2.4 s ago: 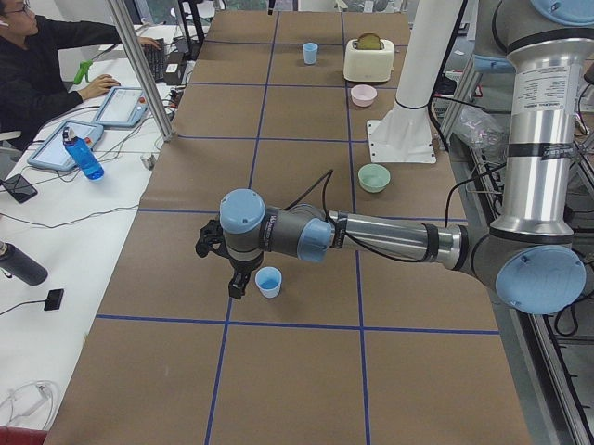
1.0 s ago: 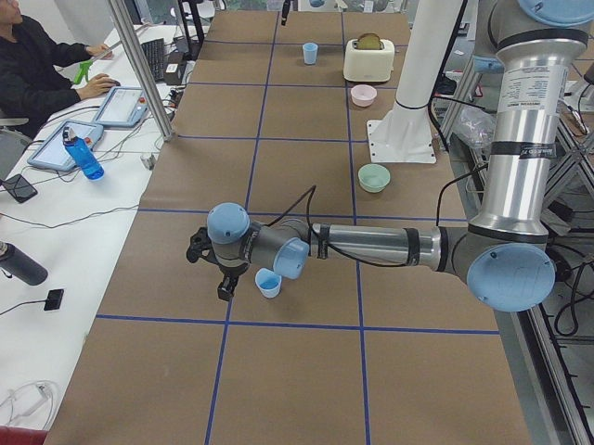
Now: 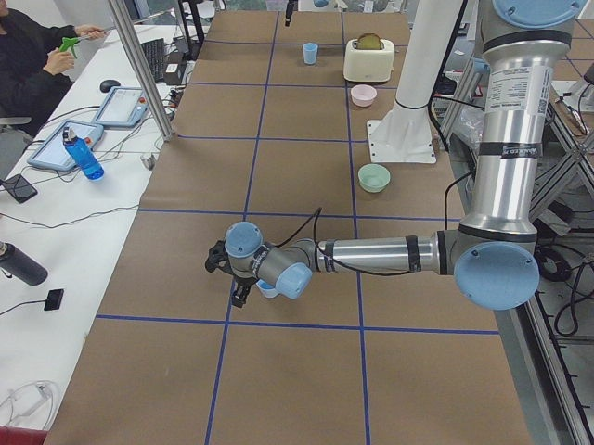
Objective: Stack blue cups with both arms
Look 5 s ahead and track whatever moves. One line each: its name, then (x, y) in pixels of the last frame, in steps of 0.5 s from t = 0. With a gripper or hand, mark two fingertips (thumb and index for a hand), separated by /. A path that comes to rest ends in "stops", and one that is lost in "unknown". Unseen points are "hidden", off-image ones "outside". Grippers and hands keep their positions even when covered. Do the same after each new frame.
light blue cup: (268, 282) (268, 282) (268, 279) (263, 250) (258, 222) (257, 197) (260, 177) (263, 158) (266, 145) (268, 142) (271, 138)
left gripper: (236, 307)/(241, 301) (245, 307)/(250, 301) (252, 304)/(258, 297) (248, 270)/(253, 265) (245, 237)/(249, 232) (245, 208)/(248, 204) (251, 187)/(254, 184) (257, 166)/(259, 163) (262, 152)/(264, 149) (264, 149)/(266, 146) (268, 145)/(269, 142)
right gripper: (287, 27)/(288, 24) (287, 27)/(288, 24) (287, 27)/(288, 24) (289, 30)/(290, 27) (291, 33)/(291, 31) (295, 37)/(295, 34) (301, 41)/(301, 38) (307, 46)/(307, 43) (312, 49)/(312, 46) stops
hand on the left: (65, 51)/(73, 56) (84, 64)/(92, 67) (101, 75)/(110, 77) (108, 75)/(117, 78) (115, 75)/(125, 80) (119, 75)/(129, 81) stops
hand on the right: (98, 30)/(105, 35) (106, 28)/(113, 32) (114, 28)/(121, 30) (117, 41)/(124, 44) (120, 55)/(127, 58) (122, 63)/(129, 67) stops

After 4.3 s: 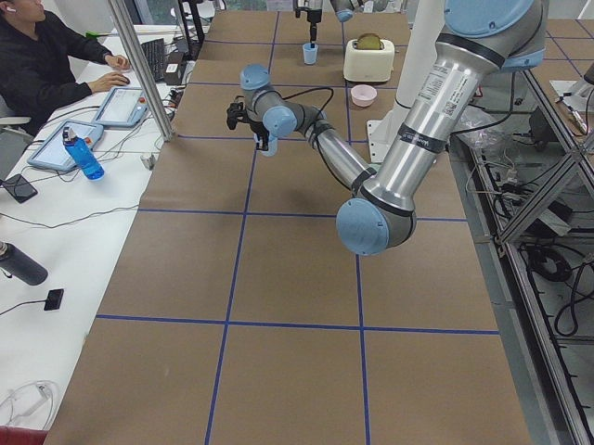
light blue cup: (267, 144) (269, 139) (277, 134) (285, 128) (292, 129) stops
light blue cup: (310, 53) (310, 53) (297, 50) (283, 48) (271, 45) (266, 44) (261, 43) (258, 49) (269, 79) (284, 101) (292, 114)
left gripper: (264, 150)/(265, 147) (265, 147)/(267, 144) (274, 141)/(276, 138) (284, 134)/(285, 131) (291, 135)/(292, 132) (294, 136)/(295, 133) (288, 136)/(290, 133) (272, 141)/(275, 139) (235, 171)/(239, 169) (207, 195)/(212, 191) (193, 206)/(199, 202)
right gripper: (313, 50)/(313, 47) (314, 50)/(314, 47) (300, 47)/(300, 45) (284, 44)/(284, 42) (271, 41)/(271, 39) (266, 39)/(266, 37) (261, 39)/(261, 37) (259, 44)/(259, 42) (270, 74)/(270, 71) (285, 96)/(285, 93) (292, 106)/(292, 103)

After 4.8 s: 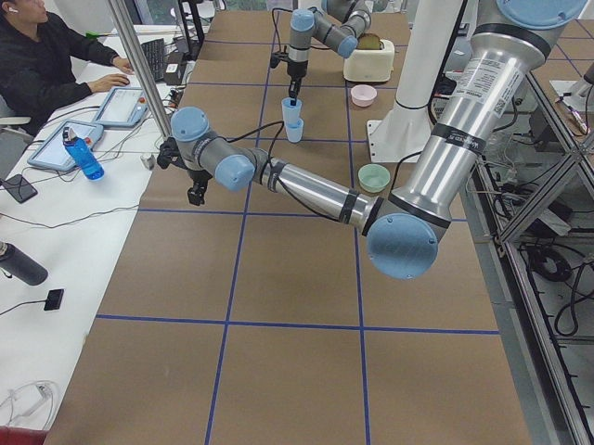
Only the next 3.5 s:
light blue cup: (291, 111) (292, 117) (293, 122) stops
left gripper: (193, 206)/(199, 202) (193, 206)/(199, 202) (193, 206)/(199, 203) (192, 212)/(198, 208) (190, 229)/(196, 226) (185, 259)/(192, 254) (180, 289)/(187, 284) (176, 312)/(184, 307)
right gripper: (292, 106)/(292, 103) (292, 107)/(292, 104) (292, 108)/(292, 104) (286, 100)/(286, 96) (265, 69)/(266, 66) outside outside outside

